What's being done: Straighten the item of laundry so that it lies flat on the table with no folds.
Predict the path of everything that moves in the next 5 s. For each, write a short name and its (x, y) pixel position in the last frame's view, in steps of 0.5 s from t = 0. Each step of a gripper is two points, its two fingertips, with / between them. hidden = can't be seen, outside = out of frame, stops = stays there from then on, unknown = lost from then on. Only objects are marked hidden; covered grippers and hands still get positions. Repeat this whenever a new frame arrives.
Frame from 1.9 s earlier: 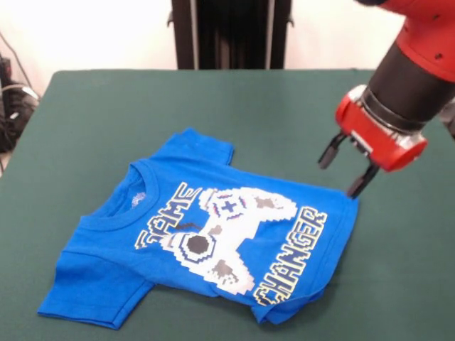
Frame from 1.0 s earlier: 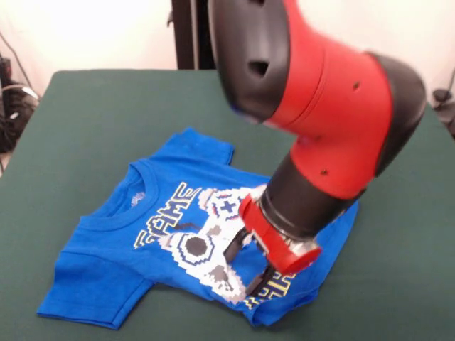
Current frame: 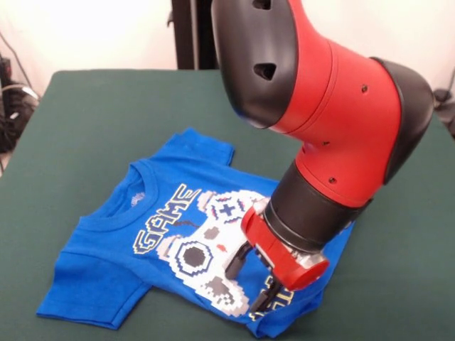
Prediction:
gripper: (250, 311)/(231, 284) (257, 322)/(236, 295) (279, 329)/(255, 301) (319, 336)/(293, 309) outside/(323, 318) outside/(321, 313) (337, 313)/(300, 282) (280, 254)/(257, 222) (250, 253)/(231, 222) (272, 296)/(248, 267) (271, 305)/(248, 278)

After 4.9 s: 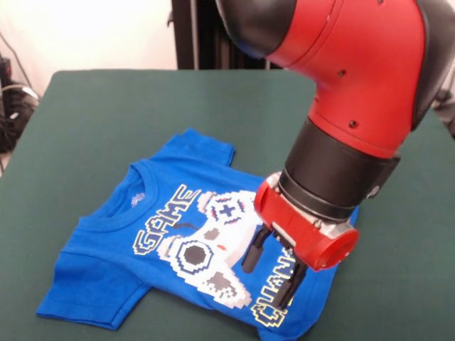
gripper: (272, 305)/(249, 277) (263, 310)/(243, 283) (262, 322)/(241, 297) (268, 327)/(247, 302) outside/(281, 320) outside/(319, 326) outside/(332, 320) (324, 252)/(296, 225) (274, 183)/(255, 154) (231, 169)/(224, 142) (201, 164)/(203, 140)

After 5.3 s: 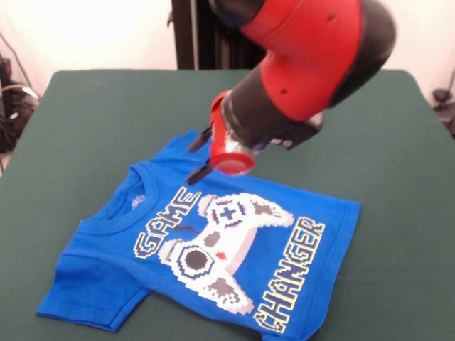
blue printed T-shirt: (203, 243) (202, 242) (202, 242) (202, 242) (201, 242) (196, 240) (178, 238) (166, 236) (162, 234) stops
gripper: (189, 173)/(191, 149) (162, 208)/(163, 186) (147, 202)/(148, 179) (140, 199)/(142, 177) (137, 201)/(139, 178) (128, 202)/(130, 180) (101, 209)/(104, 187) (84, 199)/(88, 178) (98, 164)/(102, 145) (95, 155)/(99, 135) (73, 136)/(77, 116)

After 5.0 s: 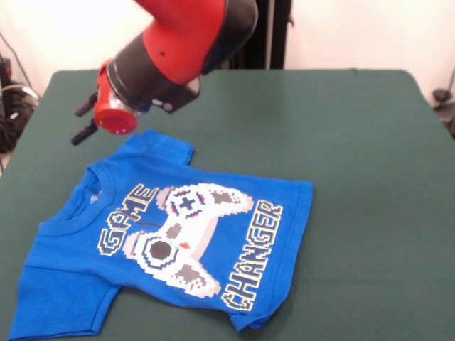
gripper: (73, 136)/(77, 116) (42, 99)/(51, 80) (51, 79)/(60, 62) (79, 93)/(84, 75) (84, 109)/(87, 89) (84, 111)/(88, 91) (93, 131)/(93, 109) (110, 153)/(108, 130) (111, 158)/(110, 134) (112, 160)/(111, 136) (115, 161)/(113, 137)

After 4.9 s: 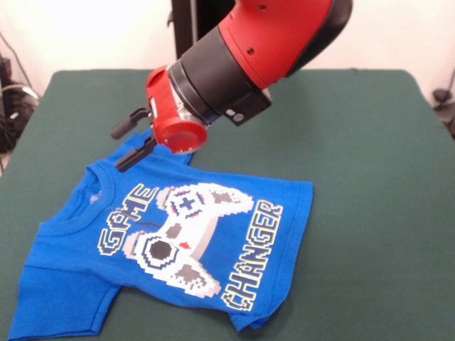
gripper: (114, 161)/(112, 137) (129, 159)/(127, 137) (151, 172)/(154, 152) (147, 173)/(153, 153) (167, 178)/(170, 158) (174, 193)/(175, 174) (180, 192)/(179, 173) (173, 170)/(170, 150) (145, 152)/(144, 132) (109, 154)/(111, 135) (123, 157)/(125, 139)

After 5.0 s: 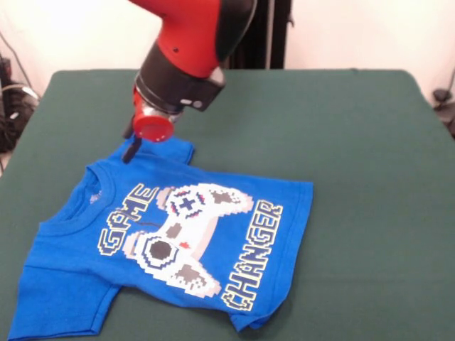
blue printed T-shirt: (162, 234) (162, 234) (162, 234) (162, 234) (162, 234) (162, 234) (162, 234) (162, 234) (162, 232) (161, 223) (161, 217)
gripper: (125, 157)/(127, 139) (144, 157)/(145, 139) (144, 165)/(144, 148) (144, 170)/(144, 153) (145, 170)/(144, 153) (145, 168)/(144, 153) (144, 167)/(144, 153) (144, 166)/(145, 152) (144, 159)/(146, 146) (157, 149)/(159, 135) (159, 146)/(161, 132)

